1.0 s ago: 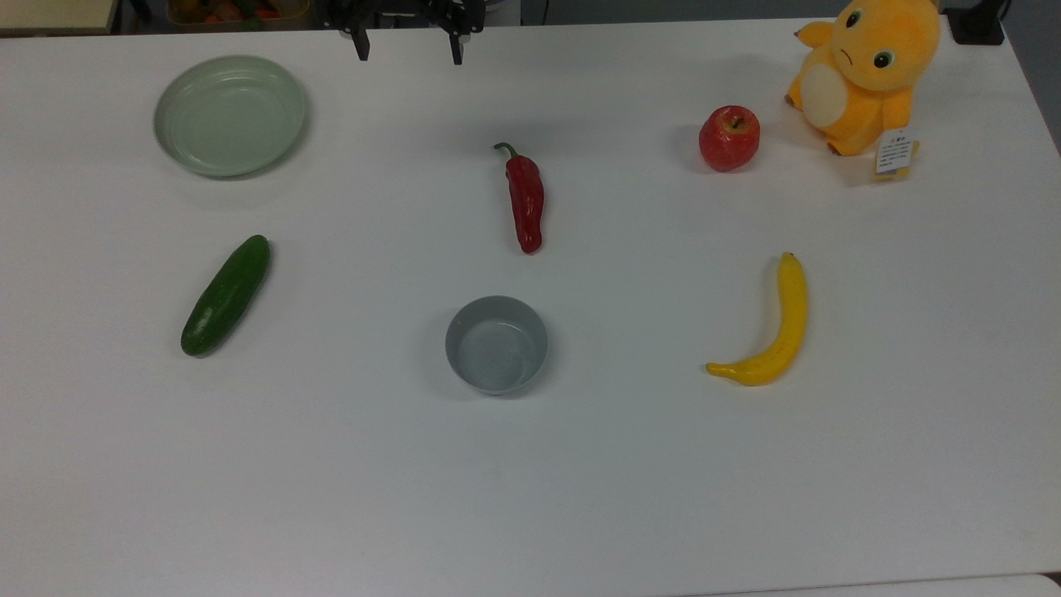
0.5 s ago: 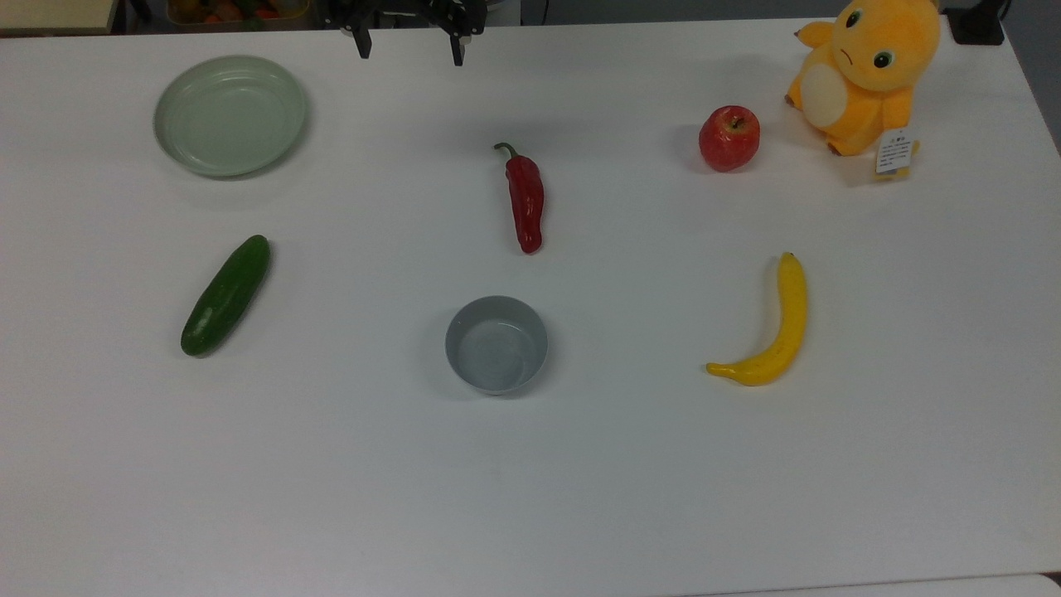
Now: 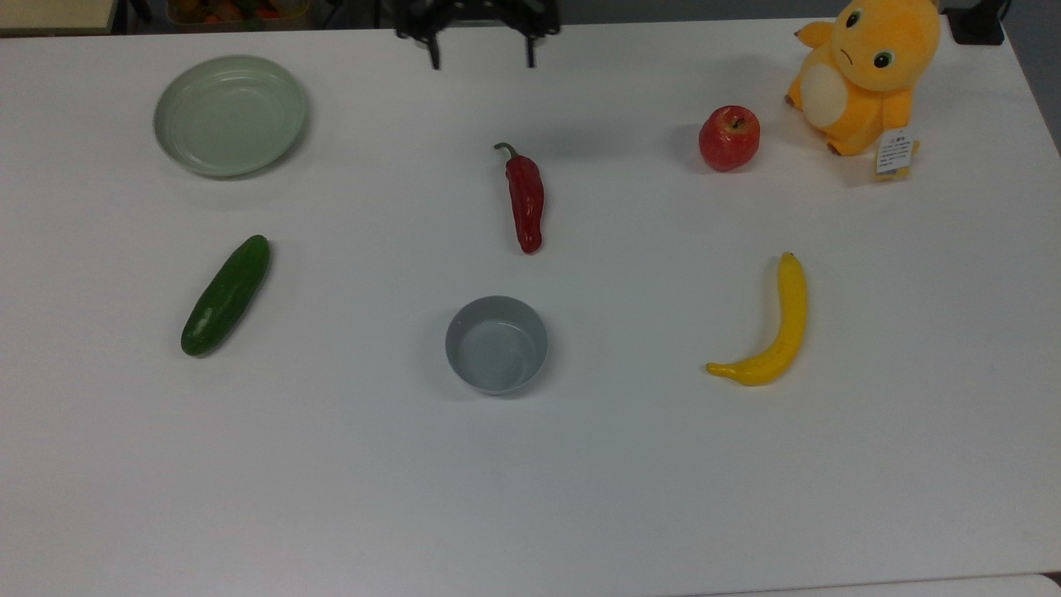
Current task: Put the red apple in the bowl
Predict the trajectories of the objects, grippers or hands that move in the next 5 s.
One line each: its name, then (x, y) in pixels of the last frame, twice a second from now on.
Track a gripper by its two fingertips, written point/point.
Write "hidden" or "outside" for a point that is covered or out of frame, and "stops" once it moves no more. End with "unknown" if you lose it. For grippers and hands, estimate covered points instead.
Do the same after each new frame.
red apple: (729, 138) (729, 138) (729, 138) (729, 138) (729, 138) (729, 138) (725, 141) (716, 151) (676, 177) (624, 200) (556, 234)
robot gripper: (436, 70)/(532, 68) (571, 113)/(660, 93) (681, 110)/(761, 88) (700, 115)/(773, 92) (708, 139)/(774, 115) (705, 148)/(773, 120) (710, 152)/(757, 134) (700, 162)/(749, 145) (652, 185)/(709, 173) (596, 205)/(657, 201) (525, 235)/(589, 237)

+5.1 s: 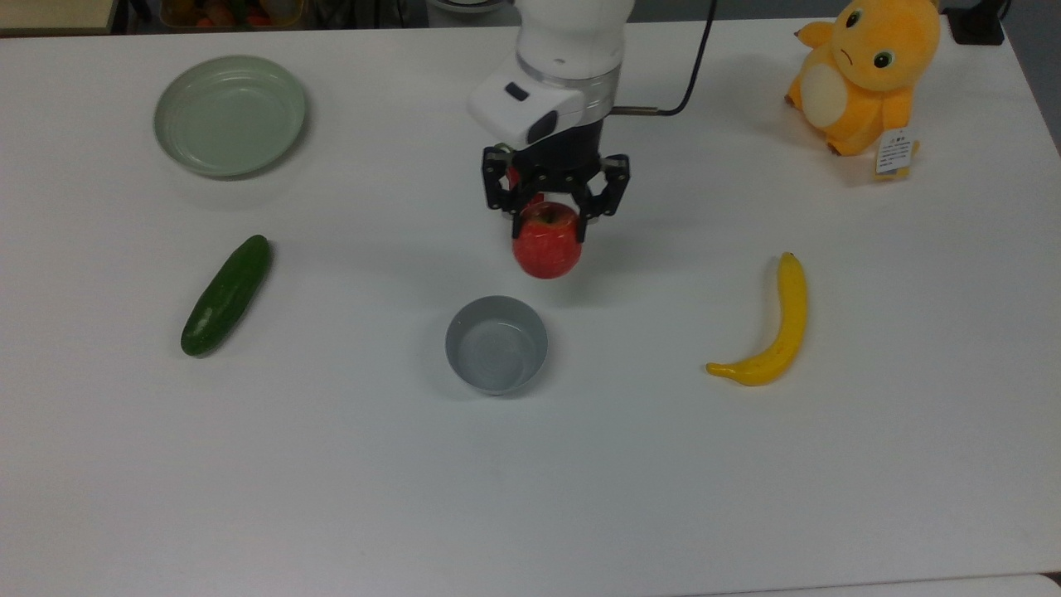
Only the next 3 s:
red apple: (547, 239) (499, 285) (503, 310) (504, 317) (509, 343) (503, 335) (502, 333)
robot gripper: (516, 239)/(580, 242) (466, 282)/(531, 290) (470, 307)/(533, 313) (467, 310)/(541, 318) (461, 307)/(547, 317) (450, 227)/(542, 241) (432, 139)/(525, 158)

